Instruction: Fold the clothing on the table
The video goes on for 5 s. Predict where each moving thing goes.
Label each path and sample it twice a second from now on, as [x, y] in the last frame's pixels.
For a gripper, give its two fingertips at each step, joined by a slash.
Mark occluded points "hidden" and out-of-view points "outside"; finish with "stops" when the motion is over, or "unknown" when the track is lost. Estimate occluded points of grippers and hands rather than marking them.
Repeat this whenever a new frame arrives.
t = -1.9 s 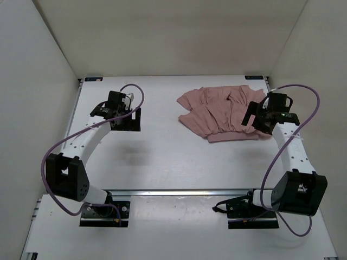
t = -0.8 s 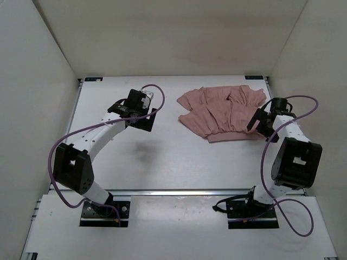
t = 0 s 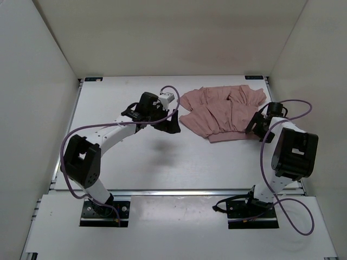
pink pleated skirt: [224, 112] [225, 111] [217, 110] [216, 111] [216, 113] [216, 114] [216, 115] [216, 116] [216, 116] [216, 116] [209, 114]
robot's left gripper: [167, 126]/[181, 130] [184, 134]/[195, 136] [191, 134]/[200, 133] [185, 134]/[195, 133] [184, 134]/[193, 133] [190, 136]/[190, 136] [187, 137]/[187, 137] [186, 138]/[186, 138] [186, 138]/[186, 138] [186, 138]/[186, 138] [180, 139]/[180, 139]
robot's right gripper: [247, 133]/[259, 140] [252, 132]/[252, 132] [231, 131]/[231, 131] [226, 145]/[226, 145] [226, 144]/[226, 144] [225, 144]/[225, 144] [224, 150]/[235, 156] [228, 148]/[235, 152] [225, 144]/[232, 149] [226, 144]/[232, 148] [226, 137]/[226, 137]

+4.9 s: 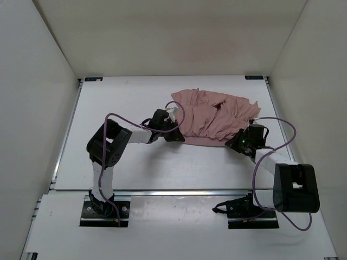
pink pleated skirt: [213, 116] [190, 99] [185, 93] [181, 110] [179, 67] [176, 106] [175, 146] [176, 103] [180, 84] [174, 150] [168, 161]
robot's left gripper: [183, 140]/[183, 140] [158, 86]/[158, 86] [154, 69]/[154, 69] [153, 123]/[153, 123] [147, 48]/[147, 48] [151, 128]/[151, 128] [144, 146]/[144, 146] [147, 91]/[147, 91] [147, 98]/[147, 98] [142, 154]/[142, 154] [136, 157]/[138, 156]
robot's right gripper: [226, 143]/[226, 143] [210, 78]/[210, 78] [214, 70]/[214, 70] [204, 124]/[204, 124] [210, 49]/[210, 49] [206, 130]/[206, 130] [204, 140]/[204, 140] [205, 90]/[205, 90] [212, 104]/[212, 104] [207, 156]/[207, 156] [202, 145]/[203, 145]

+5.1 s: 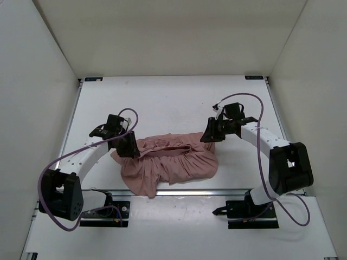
pink pleated skirt: [168, 161] [168, 161] [168, 161] [167, 160] [167, 157] [166, 155] [166, 153] [171, 152] [176, 150] [179, 149] [179, 149]
robot's left gripper: [133, 155]/[141, 153] [137, 136]/[142, 135] [145, 156]/[145, 156] [143, 154]/[143, 154] [143, 140]/[145, 140] [152, 130]/[154, 130] [152, 142]/[152, 142] [157, 139]/[157, 139] [165, 139]/[165, 139] [161, 136]/[162, 135] [158, 143]/[158, 143]
robot's right gripper: [201, 141]/[203, 141] [201, 135]/[201, 135] [191, 151]/[191, 151] [183, 142]/[183, 142] [191, 136]/[191, 136] [200, 144]/[212, 144] [197, 153]/[210, 154] [190, 148]/[203, 148] [190, 142]/[197, 143] [205, 136]/[212, 137] [206, 139]/[210, 139]

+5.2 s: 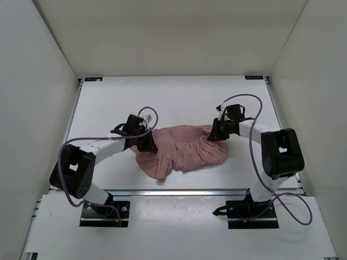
pink pleated skirt: [179, 149] [182, 138] [182, 134] [180, 135] [179, 138] [179, 137] stops
robot's left gripper: [157, 150]/[157, 150] [167, 148]/[167, 148] [182, 139]/[182, 139] [179, 130]/[179, 130] [168, 132]/[168, 132] [162, 116]/[162, 116] [163, 107]/[163, 107] [167, 123]/[167, 123] [173, 131]/[173, 131] [177, 124]/[177, 124] [178, 145]/[179, 145]
robot's right gripper: [208, 140]/[208, 140] [205, 122]/[205, 122] [178, 112]/[178, 112] [177, 136]/[177, 136] [171, 149]/[174, 148] [169, 116]/[178, 112] [192, 133]/[193, 133] [172, 135]/[172, 135] [187, 149]/[187, 149] [195, 126]/[195, 126] [190, 126]/[190, 126]

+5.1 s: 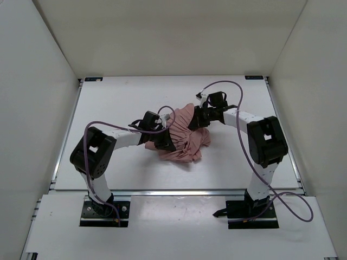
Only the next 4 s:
robot's left gripper: [175, 149]/[175, 149] [169, 145]/[169, 145] [172, 127]/[172, 127] [187, 140]/[188, 140] [186, 160]/[186, 160] [174, 144]/[175, 144] [168, 134]/[168, 134] [141, 121]/[157, 120] [133, 126]/[149, 127]
robot's right gripper: [189, 128]/[189, 128] [197, 124]/[197, 124] [190, 117]/[190, 117] [186, 123]/[186, 123] [186, 122]/[186, 122] [187, 119]/[191, 118] [195, 125]/[201, 124] [203, 118]/[218, 117] [211, 120]/[227, 120]

